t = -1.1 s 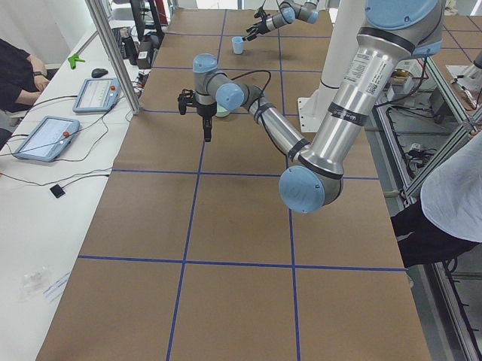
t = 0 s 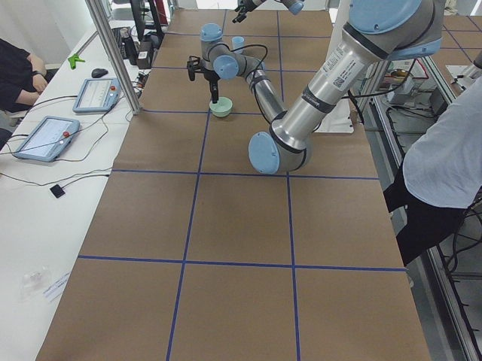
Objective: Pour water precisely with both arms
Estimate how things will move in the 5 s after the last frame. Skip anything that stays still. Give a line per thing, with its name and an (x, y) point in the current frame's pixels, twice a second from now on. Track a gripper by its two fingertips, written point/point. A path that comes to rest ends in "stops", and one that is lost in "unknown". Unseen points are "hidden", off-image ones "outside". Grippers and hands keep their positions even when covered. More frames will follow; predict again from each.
light green bowl: (221, 107) (221, 107) (221, 107) (221, 107) (218, 103) (212, 96) (210, 116) (212, 152) (214, 188) (217, 202) hidden
robot's left gripper: (215, 103)/(213, 89) (219, 110)/(216, 96) (223, 117)/(220, 104) (224, 120)/(222, 108) (224, 117)/(223, 114) (218, 108)/(218, 108) (204, 109)/(204, 109) (198, 153)/(199, 152) (210, 198)/(210, 198) (214, 215)/(214, 215) (218, 217)/(218, 217)
robot's right gripper: (234, 22)/(236, 11) (230, 14)/(230, 3) (234, 9)/(233, 0) (238, 6)/outside (238, 6)/outside (240, 7)/(238, 0) (243, 8)/(242, 2) stops

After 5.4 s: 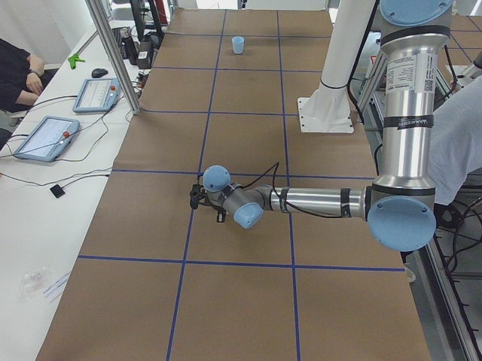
robot's left gripper: (224, 213)/(224, 213) (227, 212)/(228, 211) (225, 217)/(228, 200) (215, 203)/(219, 183) (199, 196)/(205, 176) (195, 220)/(203, 197) (201, 234)/(207, 210) (200, 240)/(206, 214) (211, 254)/(214, 228) stops

